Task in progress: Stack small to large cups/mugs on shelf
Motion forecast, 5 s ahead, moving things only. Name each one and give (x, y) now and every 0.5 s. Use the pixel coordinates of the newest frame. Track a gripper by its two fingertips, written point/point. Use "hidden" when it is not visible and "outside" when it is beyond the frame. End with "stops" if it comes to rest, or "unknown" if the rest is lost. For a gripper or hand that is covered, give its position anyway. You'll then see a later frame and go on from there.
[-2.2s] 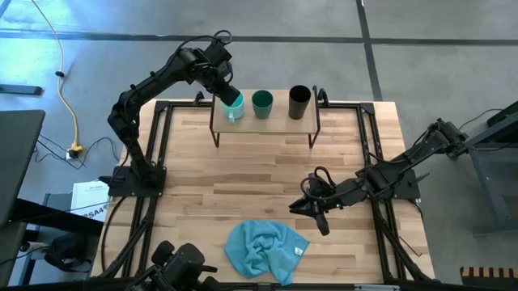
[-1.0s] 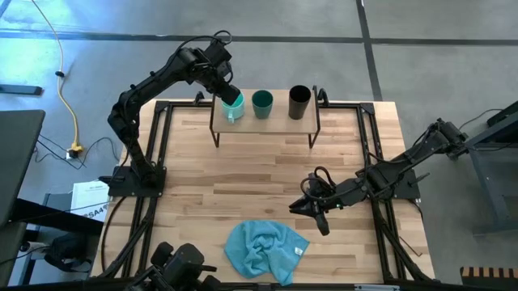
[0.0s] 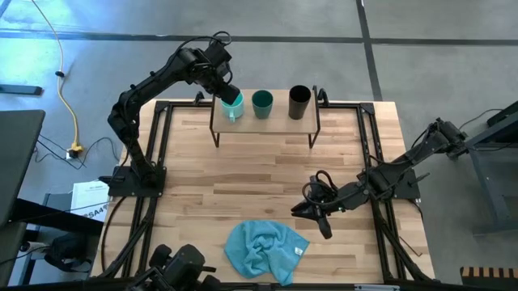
robot's left gripper: (223, 92)/(224, 92) (220, 90)/(226, 95) (220, 91)/(227, 95) (223, 78)/(230, 82) (212, 55)/(219, 61) (200, 53)/(206, 60) (190, 58)/(194, 68) (164, 48)/(172, 54) (151, 79)/(152, 93) (155, 114)/(151, 128) (173, 128)/(168, 141)
robot's right gripper: (292, 214)/(291, 212) (292, 215)/(291, 212) (292, 215)/(291, 212) (292, 215)/(291, 212) (291, 214)/(291, 211) (287, 198)/(287, 195) (309, 157)/(309, 153) (352, 118)/(353, 115) (374, 119)/(374, 116) (377, 128)/(378, 125) (365, 154)/(364, 150)

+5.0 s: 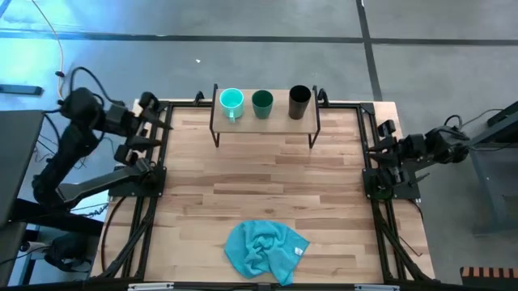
robot's left gripper: (173, 128)/(168, 141) (178, 128)/(173, 141) (178, 128)/(172, 140) (177, 130)/(171, 143) (177, 131)/(171, 143) (171, 136)/(164, 148) (158, 144)/(153, 157) (153, 148)/(148, 161) (162, 134)/(159, 146) (175, 118)/(175, 127) (186, 117)/(188, 125)
robot's right gripper: (365, 154)/(364, 150) (368, 157)/(367, 153) (351, 176)/(349, 173) (345, 176)/(344, 173) (342, 178)/(340, 175) (332, 174)/(331, 171) (328, 166)/(328, 163) (326, 166)/(326, 163) (326, 163)/(326, 161) stops

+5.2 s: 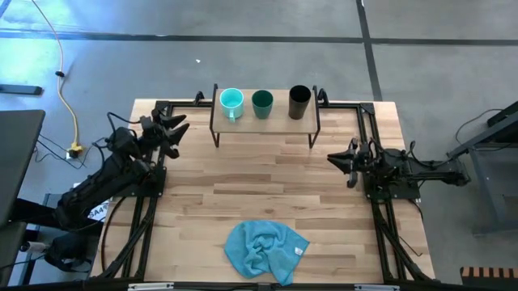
robot's left gripper: (187, 116)/(190, 124) (191, 118)/(195, 125) (193, 121)/(197, 128) (185, 113)/(190, 118) (192, 123)/(195, 130) (201, 133)/(203, 141) (205, 148)/(206, 157) (206, 163)/(205, 173) (205, 169)/(203, 179) (204, 166)/(202, 177) (204, 164)/(204, 174)

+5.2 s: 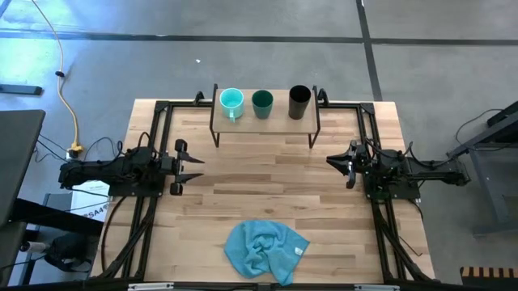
robot's right gripper: (326, 160)/(326, 158) (326, 160)/(326, 157) (326, 169)/(326, 166) (326, 174)/(325, 171) stops

